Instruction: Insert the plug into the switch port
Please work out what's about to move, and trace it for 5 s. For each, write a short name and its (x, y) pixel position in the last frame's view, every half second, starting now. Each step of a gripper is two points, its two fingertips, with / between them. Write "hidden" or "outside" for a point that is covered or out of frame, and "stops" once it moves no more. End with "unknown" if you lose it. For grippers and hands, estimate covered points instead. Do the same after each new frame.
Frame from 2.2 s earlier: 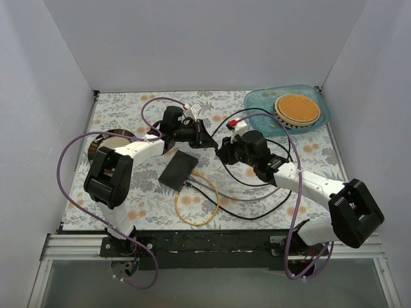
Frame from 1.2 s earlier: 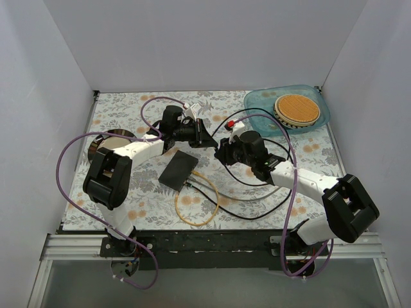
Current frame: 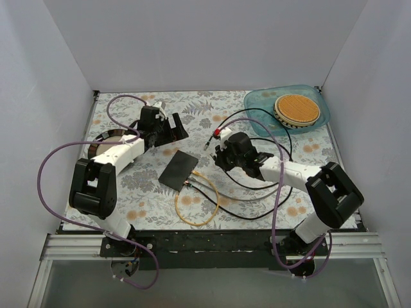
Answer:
short black cable with plug: (251, 164) (245, 163) (244, 163) stops
robot's left gripper: (170, 141)/(188, 135) (161, 154)/(180, 147) (165, 154)/(181, 147) (167, 154)/(183, 147) (169, 154)/(184, 147) (171, 154)/(185, 147) (171, 153)/(184, 147) (173, 153)/(183, 147) stops
robot's right gripper: (216, 162)/(217, 162) (205, 170)/(206, 169) (206, 172)/(206, 171) (202, 172)/(203, 171) (202, 170)/(202, 169) (200, 169)/(201, 169) stops

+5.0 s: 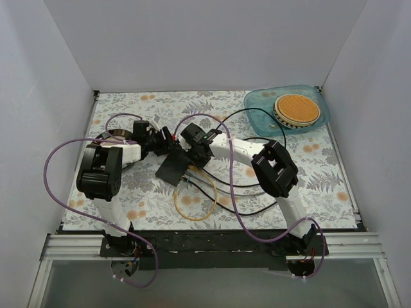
robot's left gripper: (174, 150)/(181, 147) (175, 149)/(181, 146) (177, 148)/(182, 145) (177, 147)/(184, 145) (171, 150)/(186, 144) (157, 143)/(175, 136) (150, 139)/(168, 131) (148, 138)/(166, 130) (151, 138)/(169, 132) (156, 138)/(173, 132) (156, 135)/(173, 130)
robot's right gripper: (199, 167)/(199, 167) (198, 166)/(199, 166) (197, 165)/(198, 164) (197, 165)/(198, 165) (197, 165)/(197, 164) (197, 163)/(198, 162) (192, 160)/(199, 153) (191, 160)/(206, 147) (197, 155)/(214, 143) (213, 155)/(233, 145) (228, 156)/(249, 147)

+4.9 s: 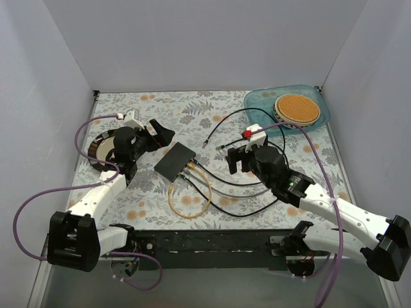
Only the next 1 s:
robot's left gripper: (157, 137)/(174, 131) (148, 130)/(166, 124) (134, 133)/(152, 121)
robot's right gripper: (227, 156)/(248, 147) (238, 158)/(259, 152) (248, 151)/(271, 149)

